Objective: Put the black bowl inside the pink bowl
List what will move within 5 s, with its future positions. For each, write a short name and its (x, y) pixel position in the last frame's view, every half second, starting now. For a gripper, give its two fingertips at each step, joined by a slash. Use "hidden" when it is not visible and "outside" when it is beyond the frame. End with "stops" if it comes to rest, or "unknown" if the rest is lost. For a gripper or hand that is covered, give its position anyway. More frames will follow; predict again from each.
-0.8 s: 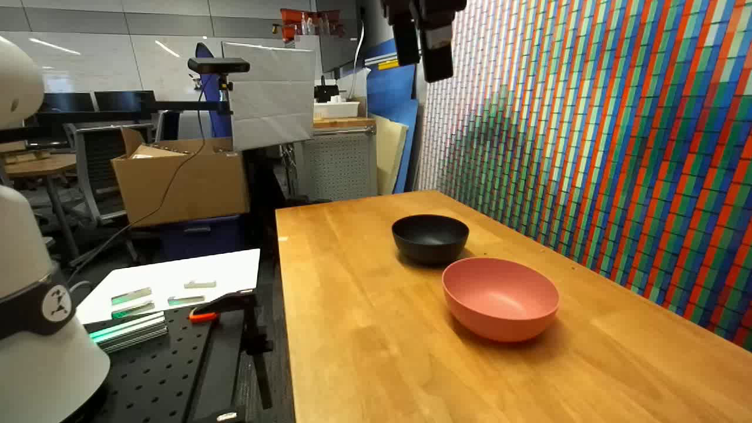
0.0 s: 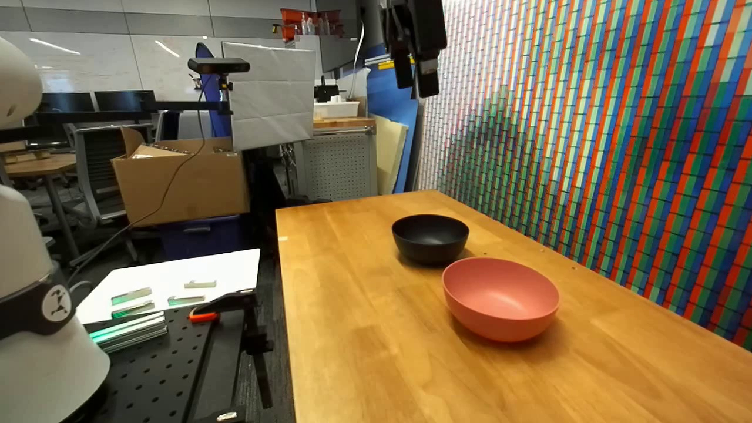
black bowl: (430, 239) (430, 239) (430, 239) (430, 239) (437, 238) (446, 233) (454, 223) (461, 214) (475, 203) (493, 202) (500, 214)
gripper: (429, 96)/(407, 90) (431, 148)/(413, 143) (450, 213)/(433, 205) (460, 247)/(442, 238) (462, 261)/(452, 256) (461, 253)/(458, 252) (462, 246)/(460, 245) (476, 223)/(474, 223) (490, 204)/(488, 203) (514, 207)/(512, 206) (510, 222)/(509, 221)

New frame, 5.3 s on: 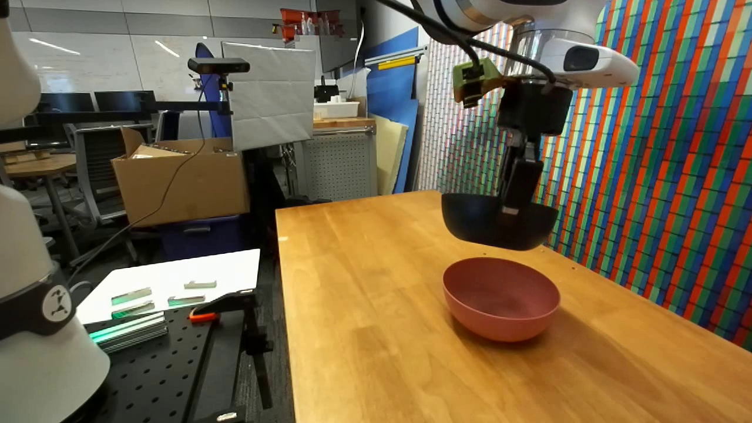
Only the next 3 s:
black bowl: (498, 221) (502, 252) (502, 289) stops
gripper: (503, 232)/(502, 230) (508, 245)/(507, 243) (512, 246)/(508, 236) (518, 222)/(505, 207) (520, 143)/(491, 145) (529, 107)/(491, 116) (532, 102)/(490, 112)

